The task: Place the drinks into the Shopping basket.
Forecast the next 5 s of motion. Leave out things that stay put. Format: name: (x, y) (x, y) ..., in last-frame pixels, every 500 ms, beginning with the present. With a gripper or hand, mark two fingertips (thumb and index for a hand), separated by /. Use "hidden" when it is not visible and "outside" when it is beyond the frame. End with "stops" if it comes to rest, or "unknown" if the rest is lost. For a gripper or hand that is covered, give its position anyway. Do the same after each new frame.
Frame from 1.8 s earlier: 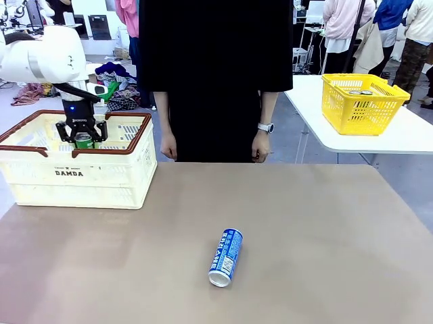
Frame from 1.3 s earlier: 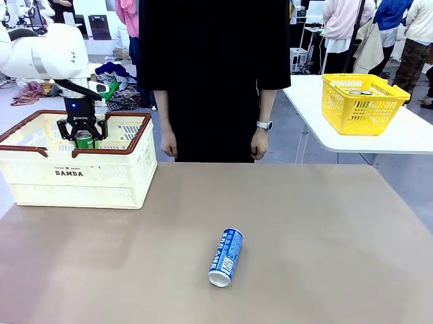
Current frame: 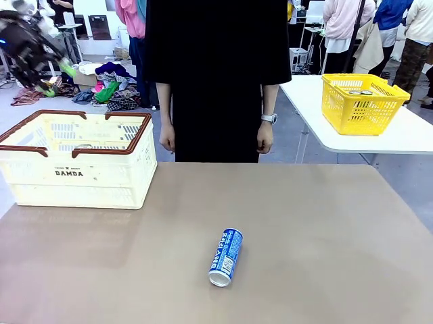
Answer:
blue Pocari Sweat can: (352, 107) (352, 107) (352, 107) (352, 107) (352, 107) (352, 107) (352, 107) (352, 107) (344, 110) (306, 124) (267, 138)
hand on the left: (173, 153)/(169, 151) (177, 157)/(173, 156) (178, 159)/(173, 158) (178, 162)/(173, 162) (176, 163)/(171, 165) (175, 163)/(169, 165) (183, 163)/(177, 166) (198, 163)/(191, 167) (209, 163)/(202, 168) outside outside
hand on the right: (259, 149)/(260, 153) (257, 153)/(258, 158) (256, 156)/(257, 160) (257, 158)/(259, 162) (259, 160)/(261, 163) (259, 161)/(262, 163) (282, 138)/(287, 140) (322, 99)/(330, 101) (346, 73)/(357, 75) (305, 96)/(317, 103) (264, 118)/(276, 131)
robot's left gripper: (74, 78)/(56, 95) outside outside outside outside outside (42, 48)/(55, 93) (175, 128)/(154, 164) (196, 189)/(168, 196) (197, 188)/(169, 195) (213, 206)/(181, 211)

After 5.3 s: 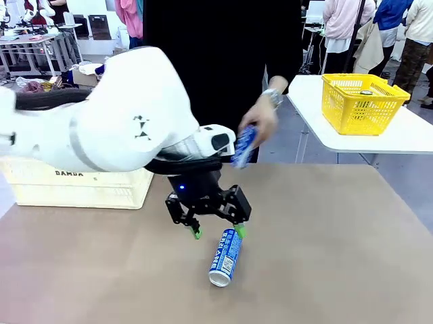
blue Pocari Sweat can: (226, 257) (226, 257) (226, 257) (226, 257) (226, 257) (226, 257) (226, 257) (226, 257) (226, 257) (226, 257) (229, 248)
blue Pocari Sweat can: (244, 146) (151, 208) (131, 224) stops
hand on the left: outside outside (168, 149)/(164, 148) (188, 161)/(183, 162) (195, 162)/(189, 164) (194, 161)/(189, 161) outside outside outside outside outside
hand on the right: (239, 132)/(252, 147) (144, 183)/(153, 208) (172, 168)/(179, 182) (259, 153)/(260, 158) (275, 159)/(279, 162) (272, 160)/(277, 163) (263, 157)/(267, 161) (253, 154)/(257, 158) (251, 152)/(253, 156) (250, 155)/(252, 159) (252, 156)/(254, 161)
robot's left gripper: (240, 234)/(201, 234) (169, 180)/(139, 186) (6, 155)/outside outside outside (148, 146)/(114, 166) (245, 186)/(206, 191) (254, 231)/(218, 228) (250, 243)/(216, 237) (251, 258)/(218, 252) (244, 261)/(220, 256)

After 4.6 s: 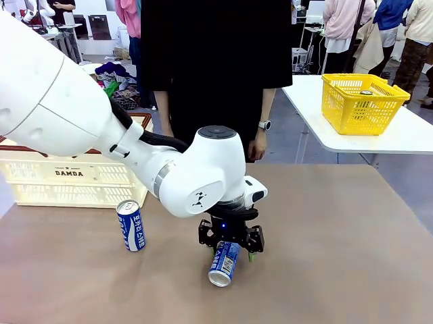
blue Pocari Sweat can: (226, 257) (230, 245) (234, 234) (235, 203) (225, 179) (195, 140) (138, 101) (101, 93) (101, 98) (104, 114) (107, 134)
hand on the right: (250, 155)/(252, 160) (252, 157)/(255, 161) (254, 158)/(258, 162) (256, 159)/(260, 163) stops
robot's left gripper: (251, 259)/(217, 253) (243, 261)/(221, 257) (241, 259)/(221, 255) (254, 206)/(230, 206) (237, 163)/(211, 165) (236, 163)/(211, 165) (143, 90)/(124, 98) (115, 95)/(98, 100) (116, 97)/(99, 102) (119, 118)/(103, 121) (121, 137)/(106, 139)

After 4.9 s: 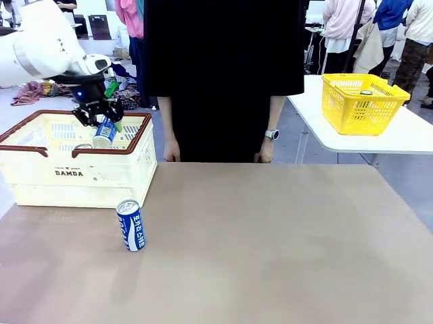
blue Pocari Sweat can: (106, 132) (108, 146) (110, 155) (115, 160) (121, 172) stops
robot's left gripper: (120, 133)/(105, 135) (121, 153)/(107, 155) (123, 157)/(108, 158) (126, 157)/(107, 158) (127, 152)/(101, 154) (123, 113)/(98, 120) (51, 58)/(41, 84) outside outside stops

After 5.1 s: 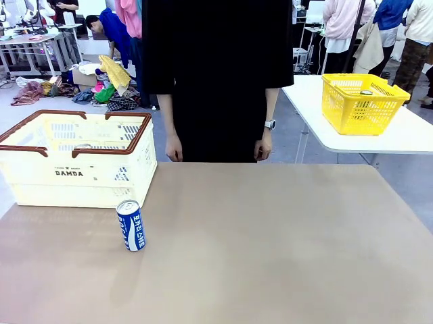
green soda can: (362, 108) (362, 108) (362, 108) (347, 137) (331, 167) (329, 192) (330, 216) (332, 240) stops
hand on the left: (181, 162)/(176, 163) (199, 163)/(193, 167) (214, 162)/(208, 169) (202, 162)/(196, 166) (189, 161)/(184, 163) (185, 161)/(180, 162) (183, 161)/(177, 162) (181, 161)/(175, 163) (186, 161)/(181, 163) stops
hand on the right: (256, 157)/(258, 160) (267, 143)/(269, 147) (354, 79)/(363, 82) (339, 116)/(353, 121) (325, 153)/(344, 161) (307, 158)/(322, 164) (288, 154)/(298, 158) (269, 150)/(274, 152) (267, 159)/(272, 161) (259, 162)/(265, 165) (265, 162)/(270, 166)
robot's left gripper: outside outside outside (76, 160)/(56, 178) (80, 157)/(58, 176) (133, 186)/(101, 198) (155, 196)/(124, 206) (150, 199)/(118, 207) (147, 210)/(113, 214) (148, 213)/(114, 217) (147, 216)/(113, 220)

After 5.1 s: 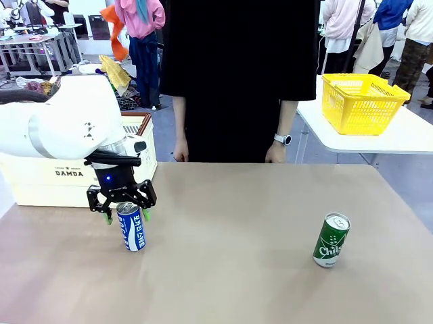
blue Pocari Sweat can: (131, 225) (130, 226) (123, 217) (89, 168) (68, 132) (58, 112) (41, 103) (46, 132) (48, 154) (49, 171) (50, 188)
hand on the left: (187, 162)/(182, 163) (184, 156)/(180, 156) (178, 156)/(174, 155) (178, 158)/(173, 157) (178, 160)/(174, 160) (178, 162)/(173, 162) (178, 163)/(172, 165) stops
hand on the right: (267, 162)/(272, 166) (259, 161)/(264, 163) (253, 160)/(258, 163) (250, 159)/(254, 162) (255, 159)/(258, 163) (253, 161)/(258, 164) (251, 161)/(257, 164) (250, 161)/(256, 165) (251, 161)/(257, 165) (253, 162)/(259, 165) (255, 162)/(261, 165)
robot's left gripper: (147, 219)/(112, 221) (142, 224)/(120, 225) (139, 220)/(117, 221) (90, 149)/(68, 149) (85, 141)/(62, 142) (57, 78)/(35, 85) (55, 102)/(36, 107) (53, 134)/(34, 136) (57, 148)/(38, 149) (64, 147)/(39, 149) (65, 127)/(34, 130)

